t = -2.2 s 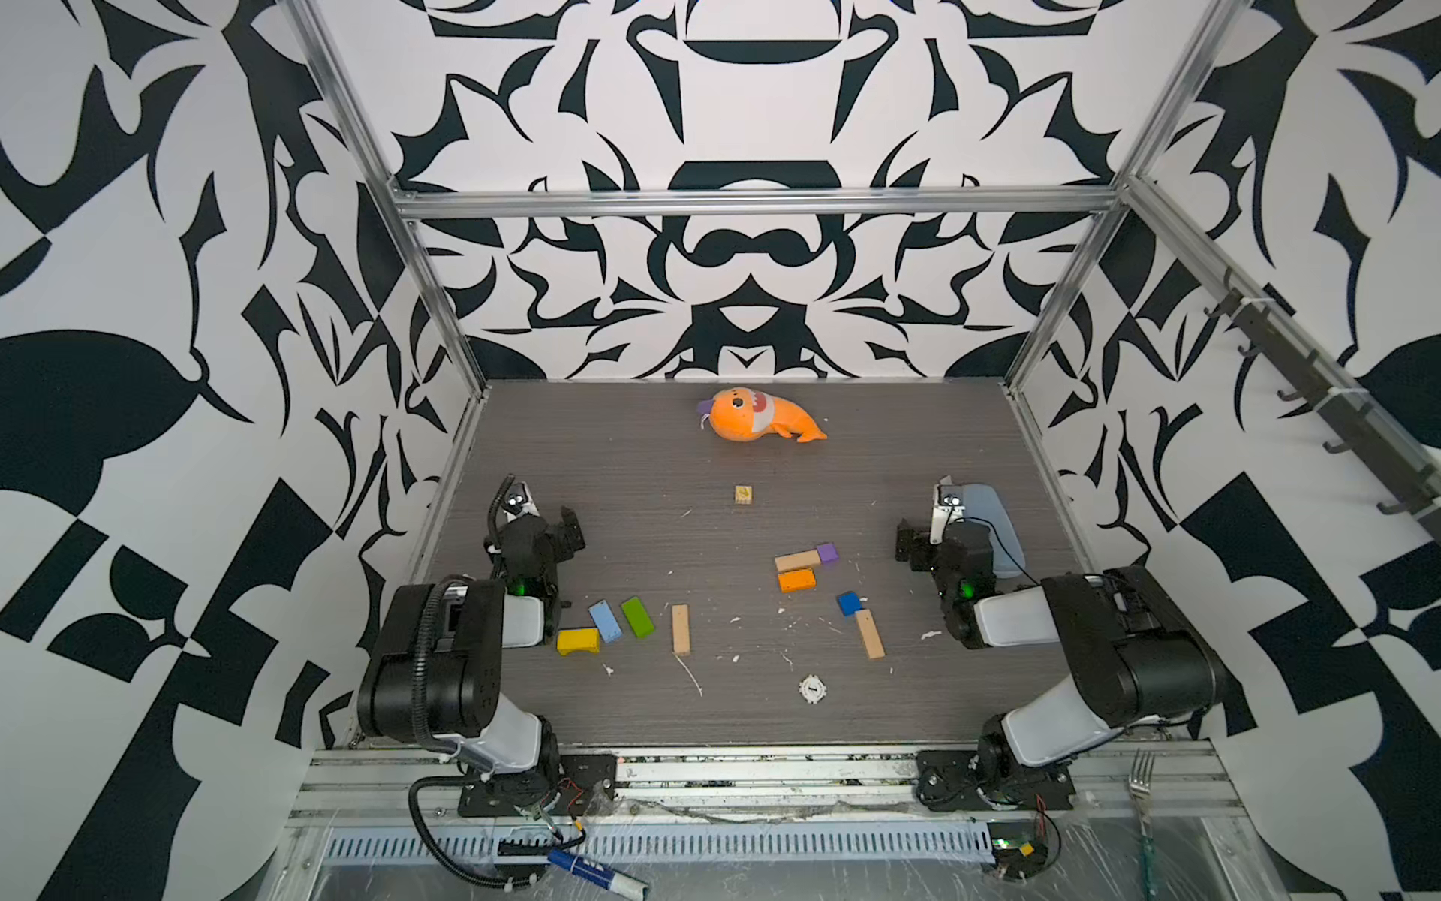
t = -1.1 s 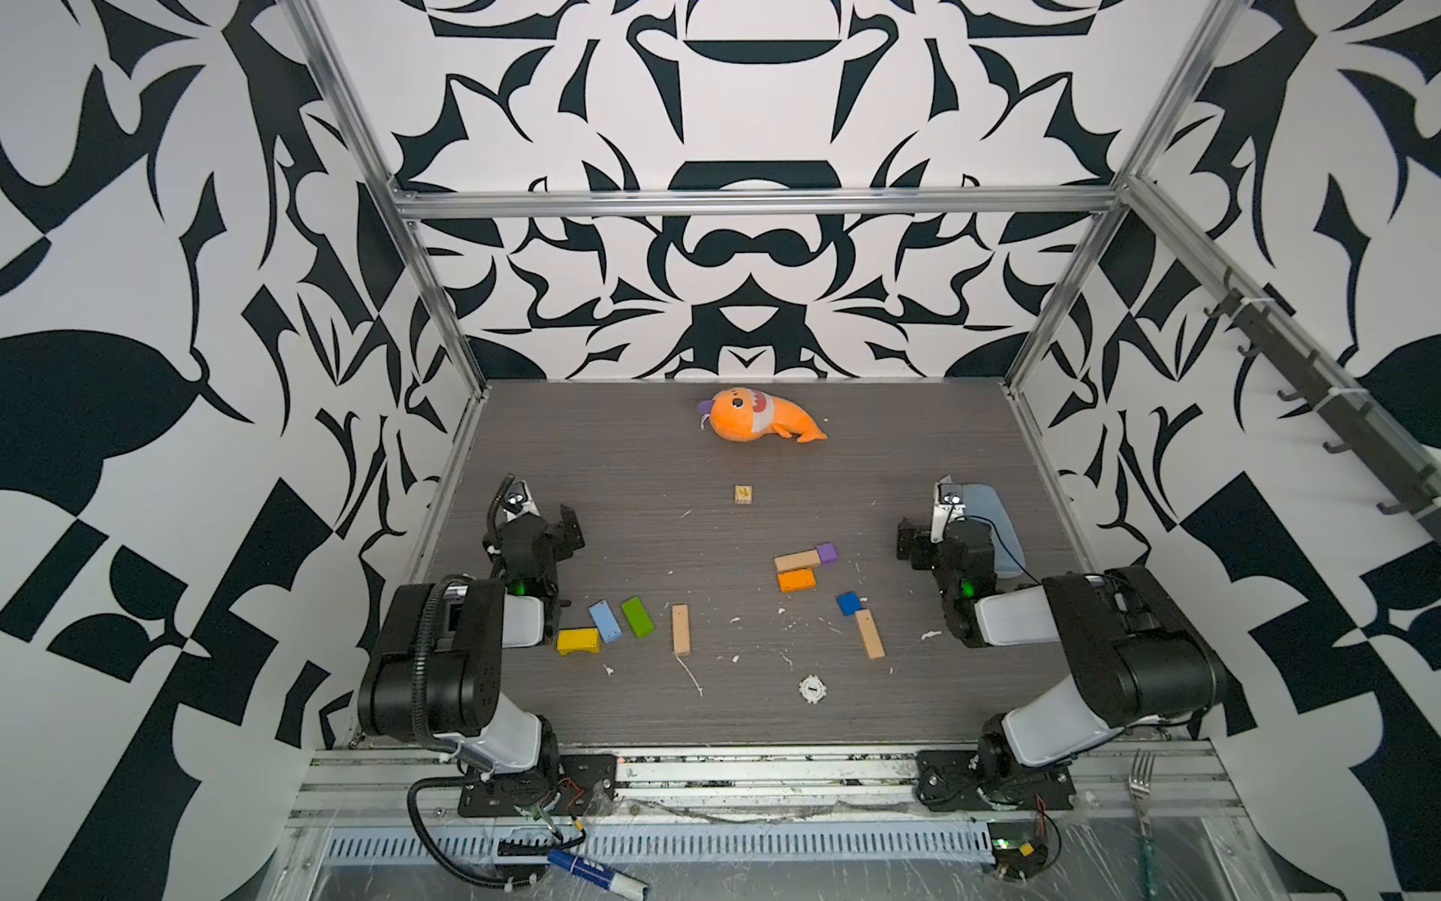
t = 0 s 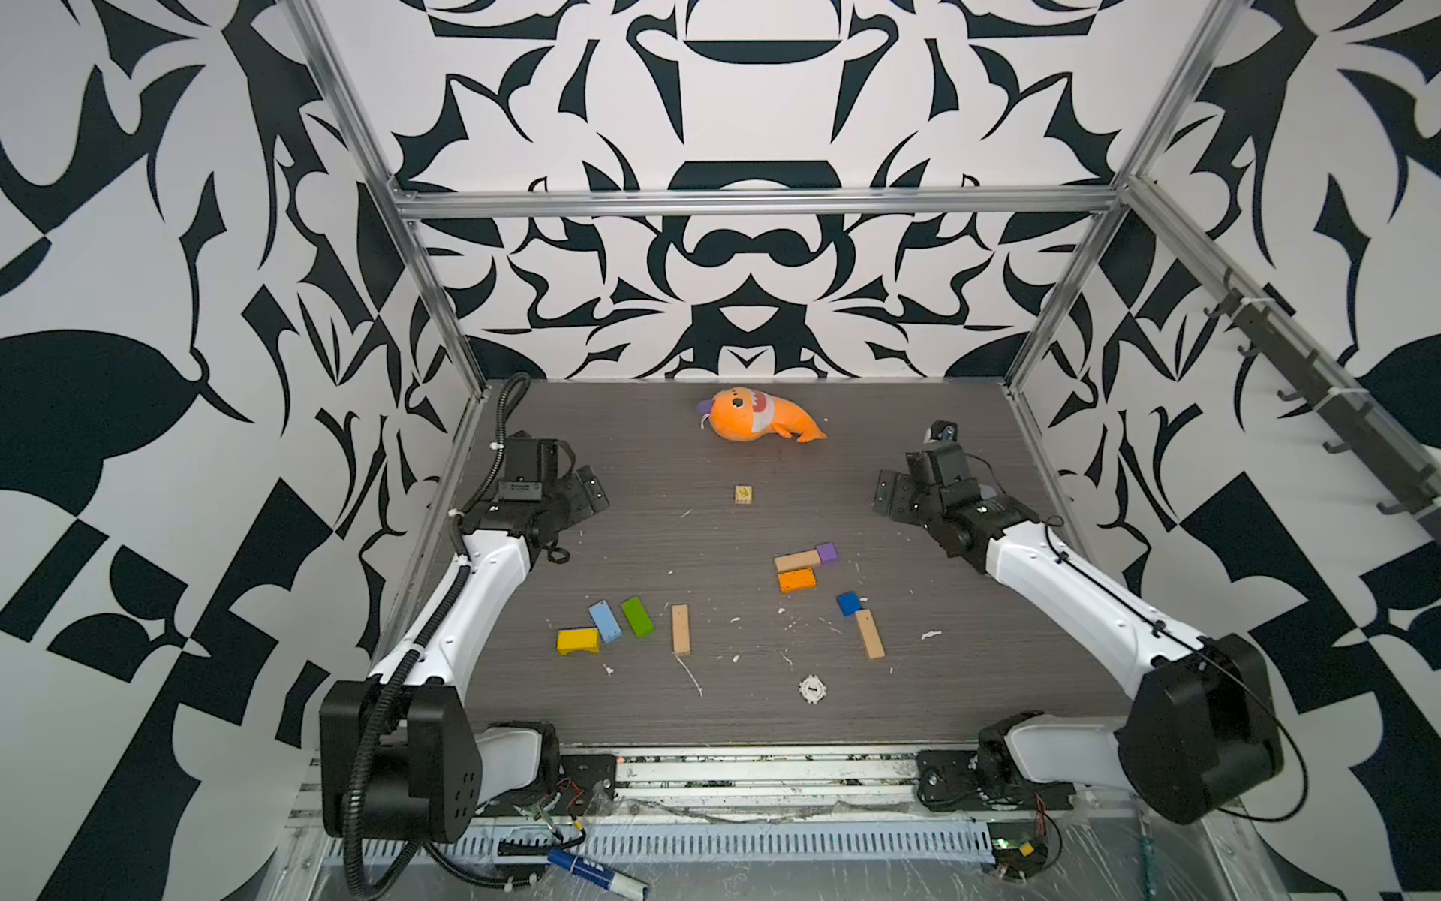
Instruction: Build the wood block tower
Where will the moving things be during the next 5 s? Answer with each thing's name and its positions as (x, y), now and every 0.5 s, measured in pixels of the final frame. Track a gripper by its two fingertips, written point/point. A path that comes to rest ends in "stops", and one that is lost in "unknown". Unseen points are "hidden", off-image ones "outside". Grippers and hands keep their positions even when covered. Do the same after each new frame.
robot's left gripper: (542, 515)/(596, 488) (573, 533)/(626, 507) (585, 538)/(635, 510) (586, 539)/(636, 511) (587, 544)/(636, 514) (587, 543)/(636, 514) (586, 546)/(636, 516) (585, 547)/(635, 518) (585, 561)/(635, 531) (586, 563)/(636, 534) (588, 574)/(638, 544)
robot's right gripper: (887, 486)/(947, 498) (854, 509)/(911, 514) (793, 524)/(847, 520) (774, 545)/(824, 542) (774, 558)/(822, 555) (772, 559)/(818, 557) (773, 561)/(818, 559) (775, 561)/(814, 559) (760, 549)/(799, 550) (749, 549)/(789, 552) (740, 549)/(794, 553)

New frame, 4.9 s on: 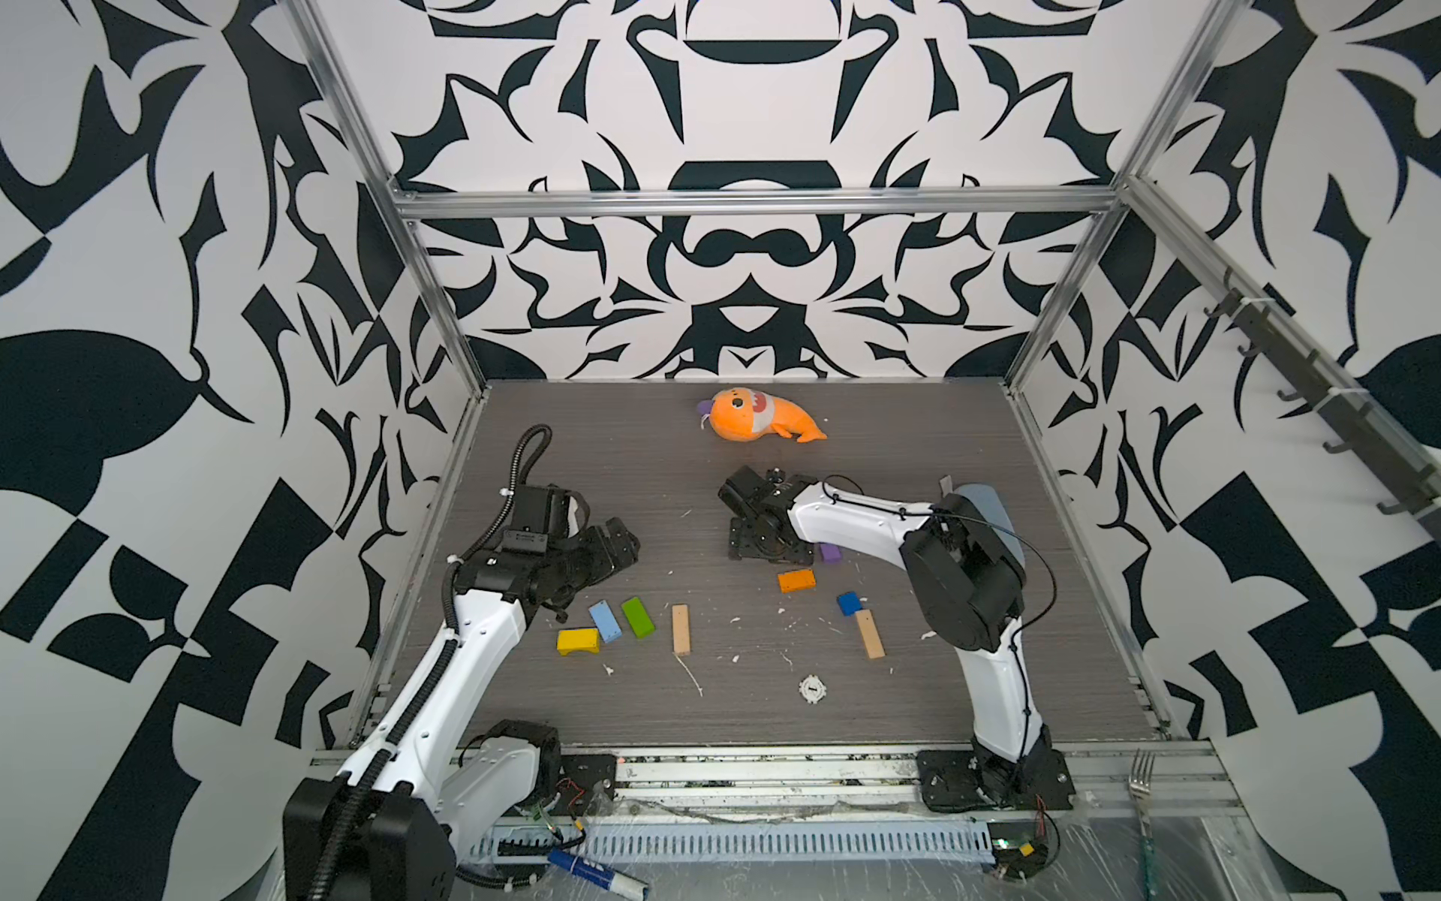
orange block: (795, 579) (795, 579) (795, 579) (795, 579) hidden hidden hidden hidden hidden hidden (840, 570)
robot's left gripper: (588, 574)/(637, 544) (592, 577)/(640, 547) (616, 603)/(664, 571) (640, 627)/(688, 595) (653, 632)/(701, 601) (666, 643)/(716, 614) (670, 650)/(720, 622) (693, 642)/(744, 617) (721, 620)/(775, 601) (686, 601)/(747, 601) (675, 597)/(733, 605)
robot's right gripper: (742, 549)/(793, 553) (741, 541)/(795, 543) (749, 532)/(806, 531) (766, 567)/(816, 557) (774, 588)/(818, 577) (779, 589)/(816, 582) (821, 588)/(859, 585) (821, 581)/(877, 582) (821, 572)/(875, 575) (810, 571)/(865, 575) (812, 560)/(867, 563)

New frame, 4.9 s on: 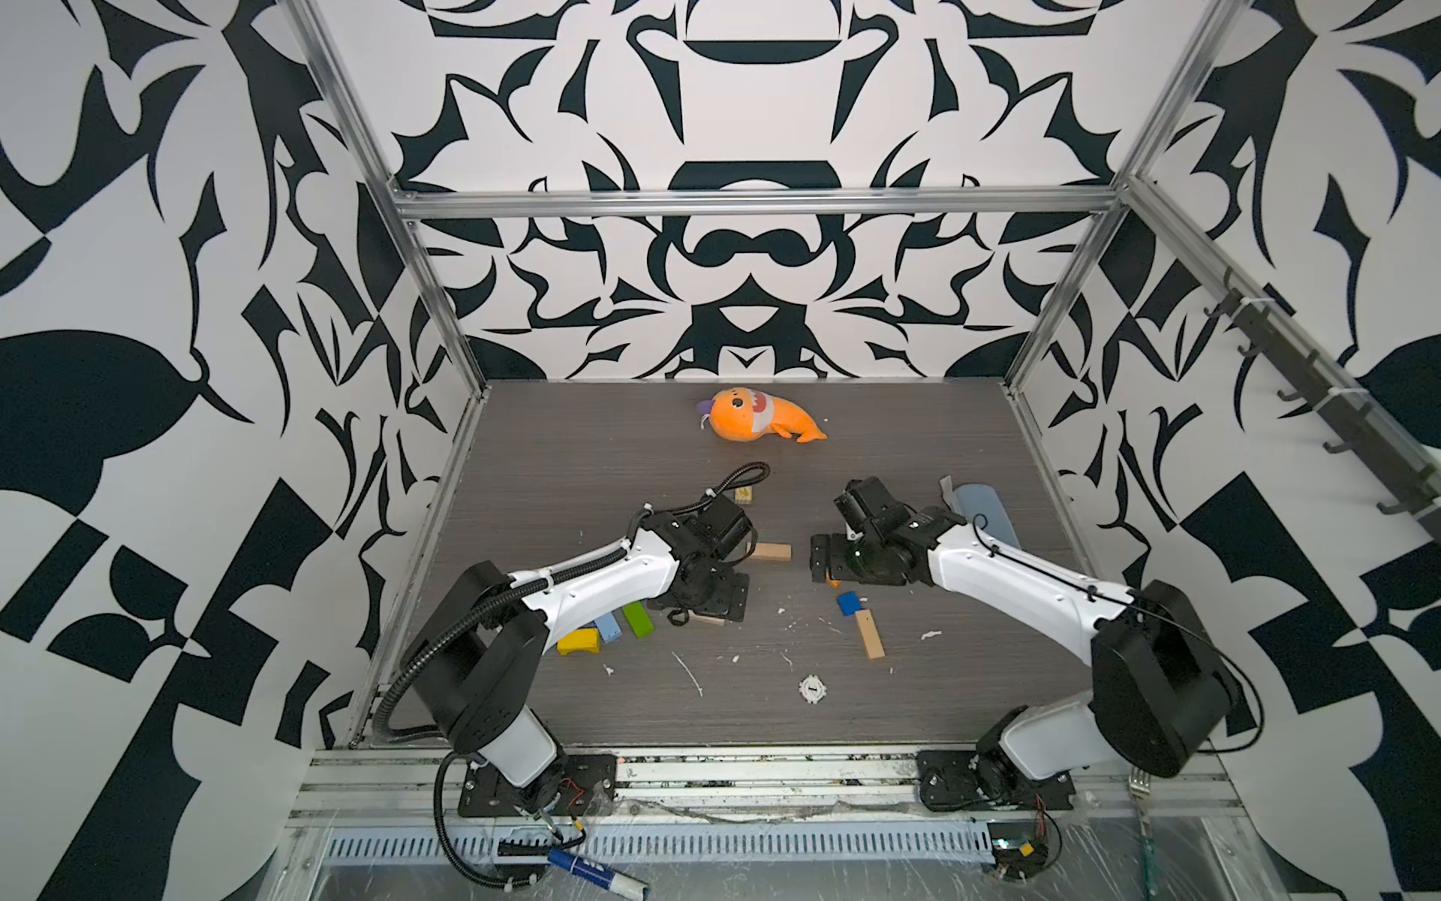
robot's left gripper: (676, 599)/(735, 607) (675, 600)/(730, 608) (677, 603)/(730, 611) (678, 610)/(728, 618) (686, 610)/(730, 614) (716, 581)/(760, 581) (738, 582)/(781, 582) (742, 574)/(785, 574) stops
robot's right gripper: (811, 565)/(866, 568) (814, 560)/(868, 563) (811, 558)/(864, 560) (809, 565)/(862, 567) (806, 563)/(858, 565) (818, 549)/(871, 554) (832, 558)/(886, 558) (839, 565)/(894, 563) stops

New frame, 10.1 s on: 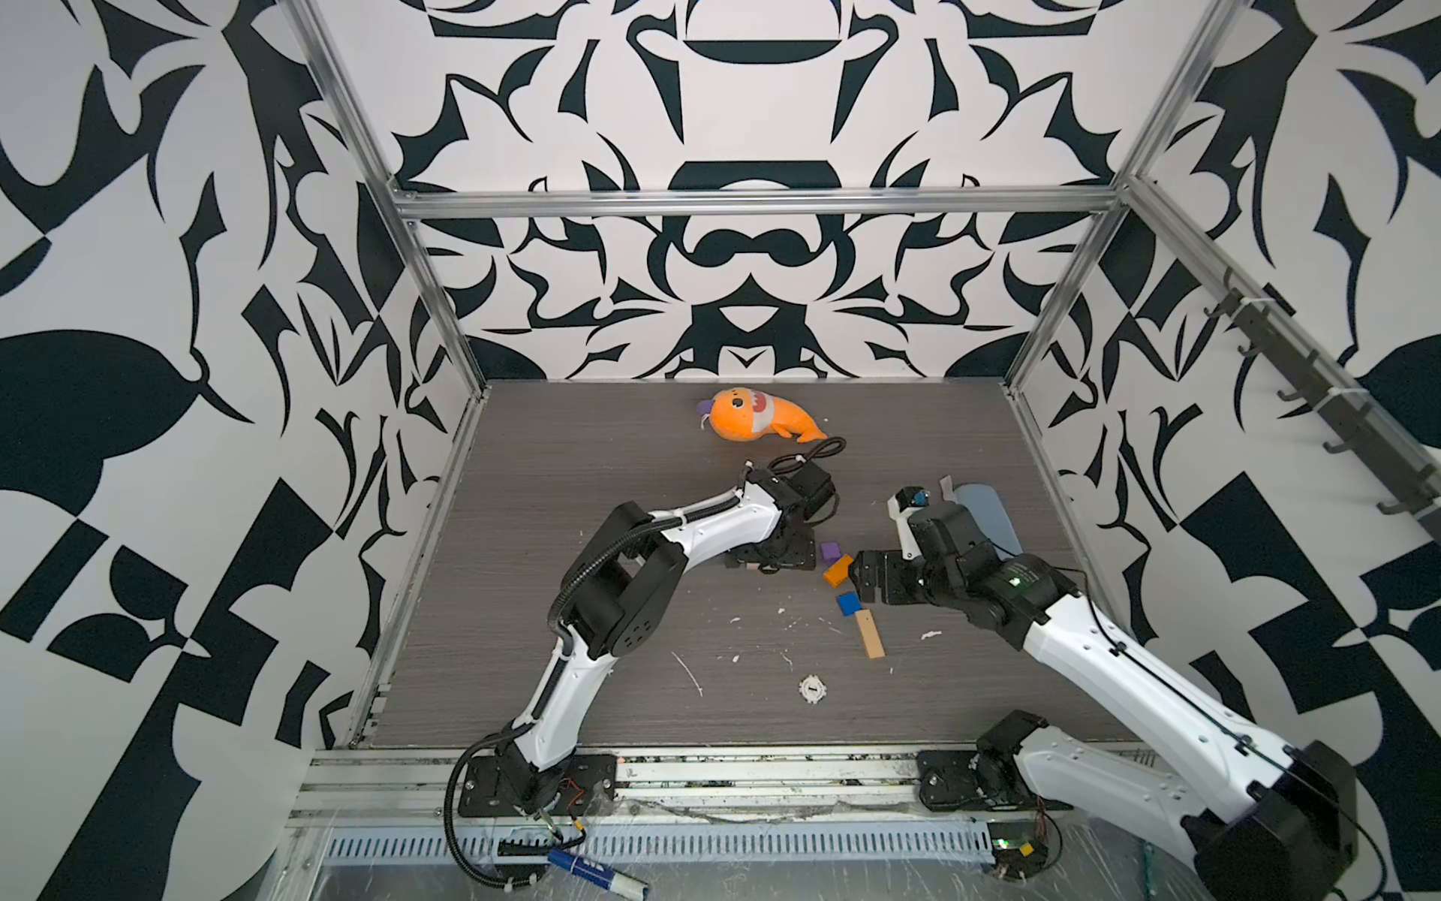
plain wood block: (869, 635) (869, 635) (869, 635) (869, 635) hidden hidden hidden hidden hidden (757, 626) (757, 626)
robot's left gripper: (741, 558)/(796, 560) (742, 540)/(800, 540) (705, 548)/(764, 547) (662, 554)/(721, 546) (667, 549)/(725, 538) (664, 543)/(720, 528) (620, 555)/(675, 533) (607, 564)/(663, 542) (617, 565)/(672, 542) (654, 570)/(710, 557) (691, 578)/(747, 590)
robot's right gripper: (850, 572)/(906, 571) (862, 598)/(913, 598) (855, 632)/(895, 630) (851, 638)/(881, 635) (862, 634)/(876, 632) (845, 622)/(857, 619) (769, 627)/(779, 618) (751, 634)/(764, 621) (758, 644)/(783, 618) (781, 641)/(816, 613) (797, 622)/(849, 602)

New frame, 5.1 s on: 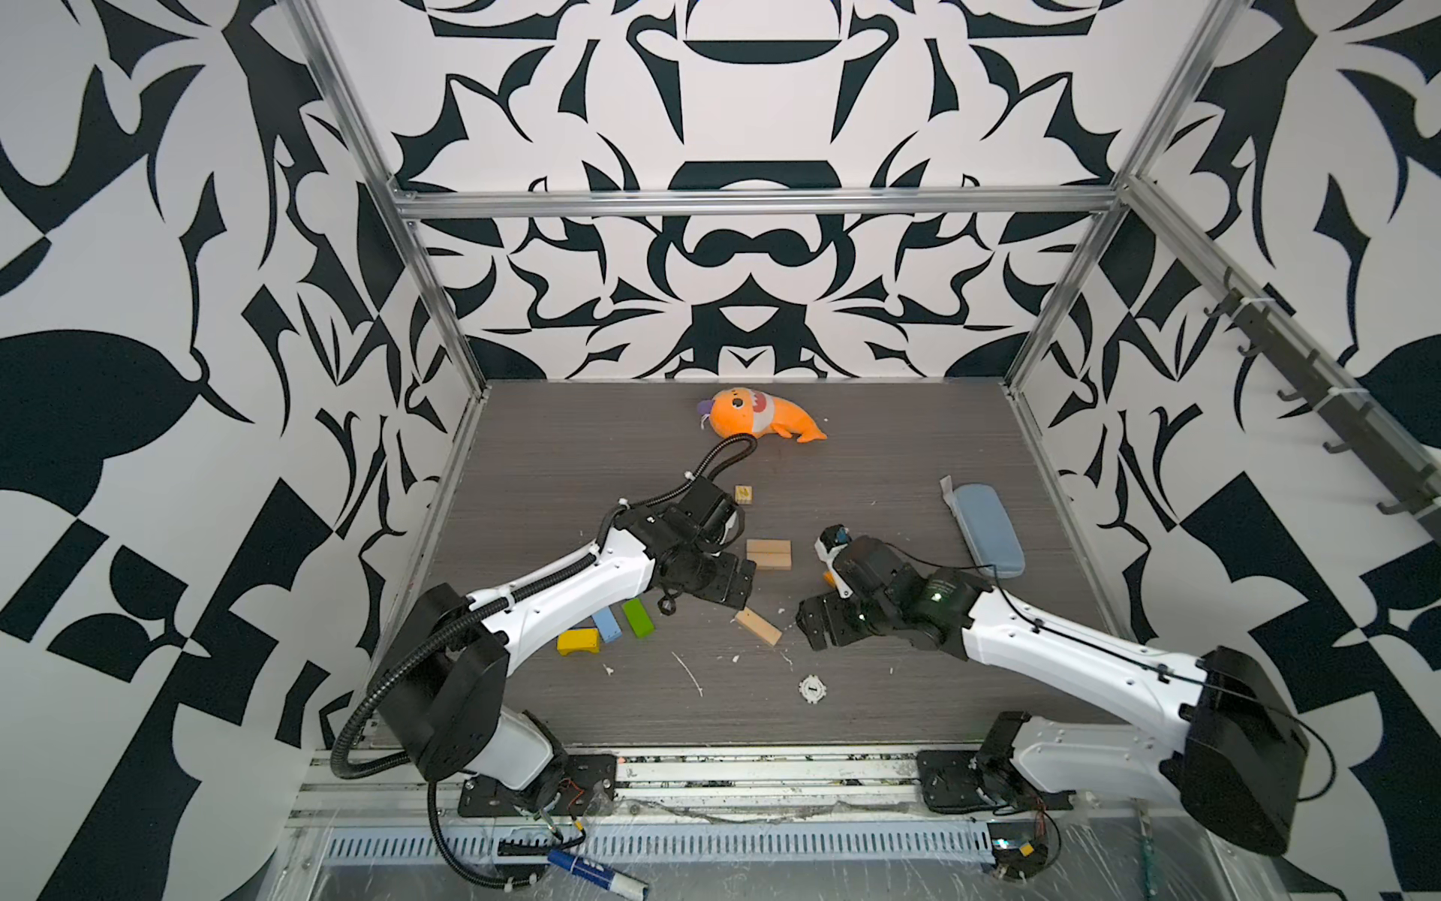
robot's left gripper: (695, 577)/(750, 592) (725, 594)/(772, 627) (734, 607)/(778, 646) (735, 607)/(777, 645) (738, 607)/(780, 641) (738, 609)/(779, 643) (738, 608)/(777, 632) (746, 588)/(791, 597) (745, 595)/(789, 597) (741, 593)/(785, 594) (746, 584)/(790, 585)
robot's right gripper: (798, 621)/(850, 604) (811, 599)/(857, 599) (812, 597)/(857, 602) (812, 600)/(857, 605) (812, 599)/(857, 604) (813, 598)/(858, 604) (820, 595)/(866, 603) (832, 587)/(880, 596) (835, 579)/(882, 590) (841, 578)/(889, 589) (844, 570)/(893, 582)

